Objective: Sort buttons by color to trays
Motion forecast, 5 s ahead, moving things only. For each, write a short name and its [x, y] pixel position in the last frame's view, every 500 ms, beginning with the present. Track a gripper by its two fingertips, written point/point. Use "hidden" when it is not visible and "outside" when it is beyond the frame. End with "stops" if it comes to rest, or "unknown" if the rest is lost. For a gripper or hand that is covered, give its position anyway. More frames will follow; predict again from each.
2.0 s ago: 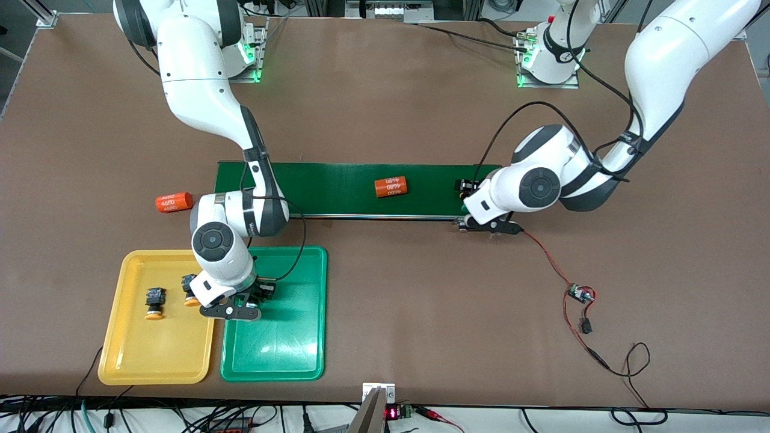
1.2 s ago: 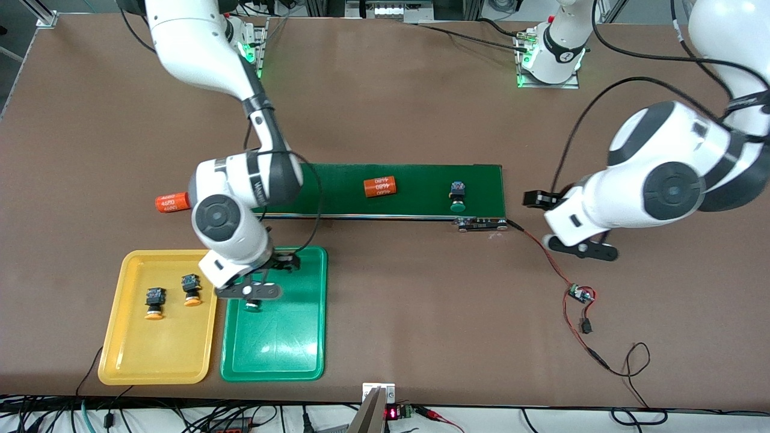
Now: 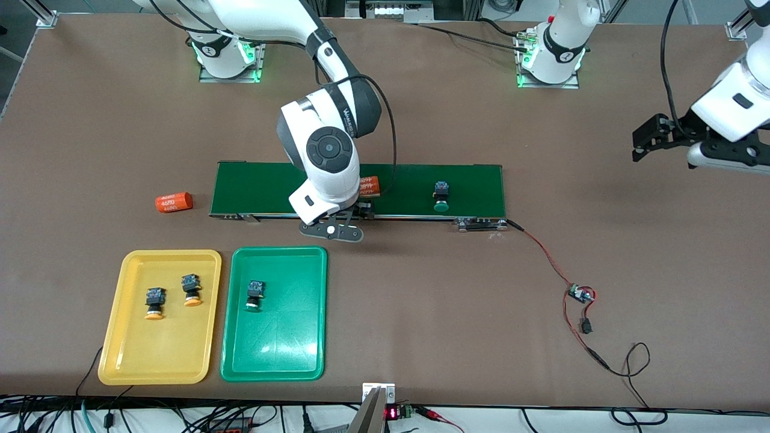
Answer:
green push button with black body: [440, 196] [433, 196] [426, 196] [419, 196] [412, 196] [405, 196] [398, 196] [392, 196] hidden hidden hidden
orange cylinder with white lettering: [363, 186] [356, 186] hidden hidden hidden [327, 186] [320, 186] [313, 185] [306, 185] [298, 185] [291, 185]
robot's right gripper: [322, 213]/[358, 218] [323, 212]/[359, 218] [322, 211]/[358, 217] [326, 208]/[362, 213] [339, 196]/[373, 202] [362, 177]/[396, 182] [368, 170]/[401, 176] [361, 176]/[394, 183] [359, 181]/[391, 188] [360, 189]/[392, 196] [363, 198]/[377, 201]

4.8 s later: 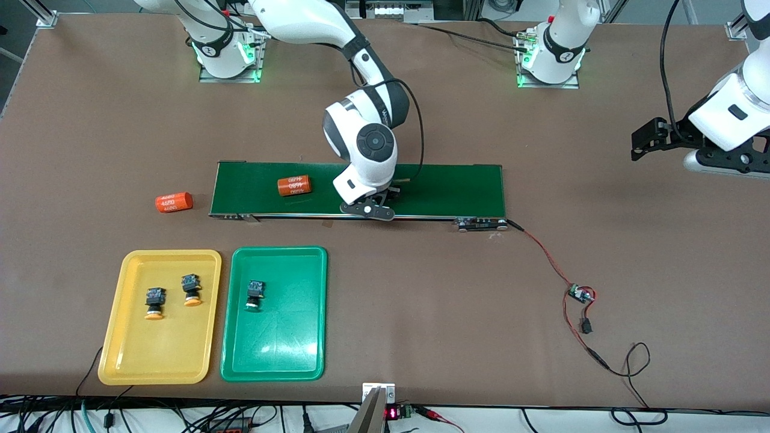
orange cylinder with white lettering: [294, 185] [287, 185] [280, 185] hidden [266, 185] [260, 185] [253, 185] [246, 185] [239, 185] [233, 184] [226, 184]
robot's right gripper: [359, 196]/[382, 200] [362, 200]/[376, 203] [319, 242]/[334, 246] [276, 285]/[292, 287] [276, 299]/[291, 300] [254, 294]/[287, 299] [179, 271]/[220, 274] [110, 241]/[152, 243] [39, 189]/[85, 191] [33, 177]/[81, 179] [33, 161]/[82, 163]

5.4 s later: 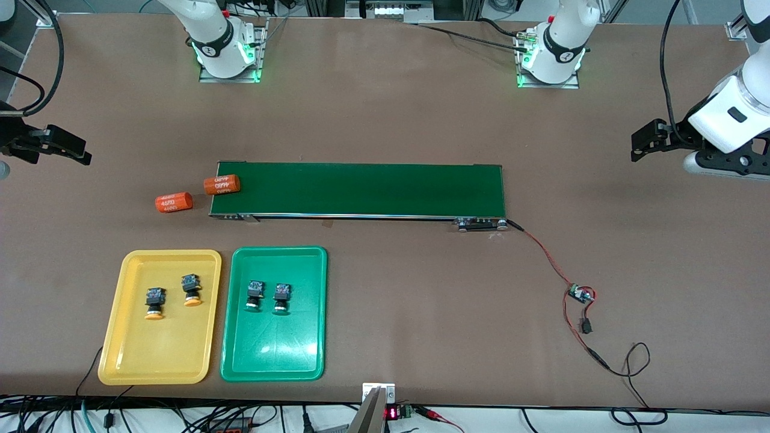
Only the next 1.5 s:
orange cylinder with white lettering: [221, 184] [214, 185] [199, 203] [194, 217]

